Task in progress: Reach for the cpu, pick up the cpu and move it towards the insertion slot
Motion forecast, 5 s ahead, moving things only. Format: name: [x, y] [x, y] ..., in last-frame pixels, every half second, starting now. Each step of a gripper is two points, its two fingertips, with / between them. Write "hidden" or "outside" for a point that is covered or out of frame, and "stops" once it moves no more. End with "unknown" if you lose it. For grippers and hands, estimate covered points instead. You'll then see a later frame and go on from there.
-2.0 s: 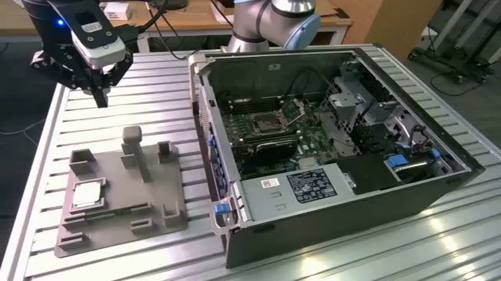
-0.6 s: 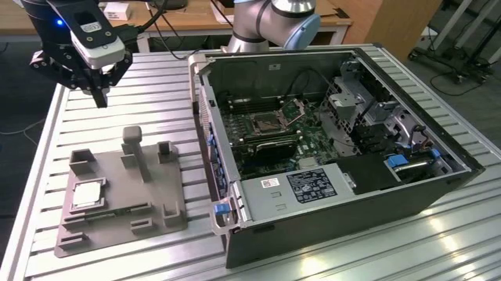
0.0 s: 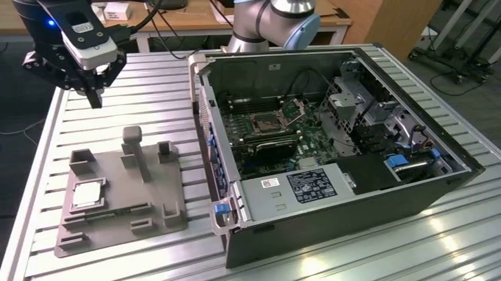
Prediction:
gripper: [100, 102]/[99, 102] [95, 103]/[95, 103] [91, 103]/[90, 103] [86, 104]/[86, 104] [84, 104]/[84, 104] [84, 104]/[84, 104] [84, 104]/[84, 104] [82, 107]/[81, 107] [79, 112]/[78, 112] [77, 115]/[77, 115] [76, 118]/[75, 118]

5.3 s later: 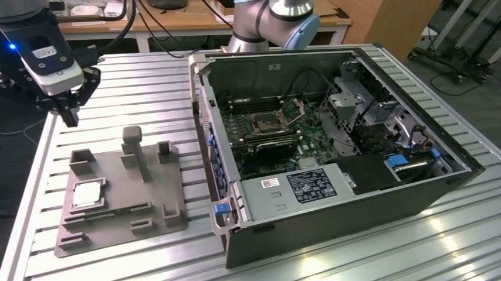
gripper: [74, 121]/[74, 121] [73, 125]/[73, 125] [72, 128]/[72, 128] [71, 131]/[70, 131] [69, 133]/[68, 133] [67, 134]/[67, 135] [65, 135]/[65, 135] [62, 136]/[62, 136] [59, 137]/[58, 137] [55, 138]/[55, 138] [51, 140]/[51, 140]

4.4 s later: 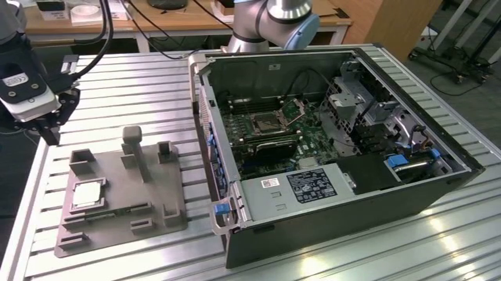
gripper: [56, 138]/[55, 138] [52, 139]/[52, 140] [49, 142]/[49, 142] [47, 144]/[47, 144] [46, 146]/[46, 147] [48, 151]/[48, 151] [56, 153]/[55, 153] [58, 154]/[57, 154] [59, 157]/[59, 157] stops

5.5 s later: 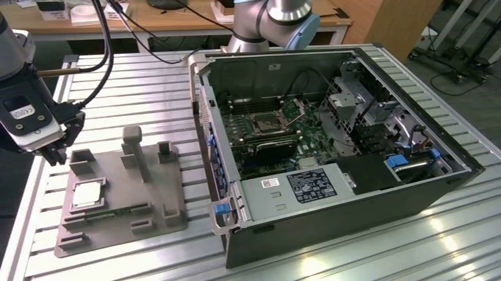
gripper: [62, 158]/[57, 159] [65, 158]/[54, 159] [68, 157]/[51, 159] [68, 157]/[51, 160] [72, 156]/[46, 160] [72, 157]/[46, 160] [72, 157]/[46, 160] [72, 157]/[46, 160] [78, 159]/[43, 163] [80, 165]/[46, 170] [87, 169]/[53, 174]

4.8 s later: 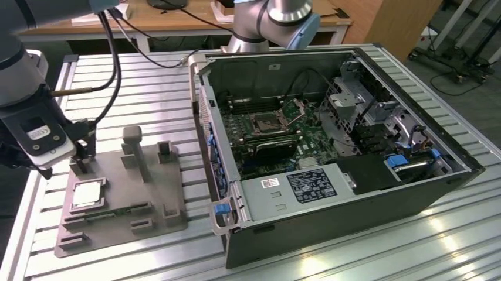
gripper: [84, 167]/[50, 172] [89, 170]/[53, 176] [93, 173]/[55, 179] [95, 176]/[58, 182] [97, 179]/[61, 184] [99, 181]/[63, 187] [99, 181]/[63, 187] [99, 181]/[63, 187] [99, 181]/[63, 187] [100, 184]/[65, 189] [102, 186]/[67, 192]

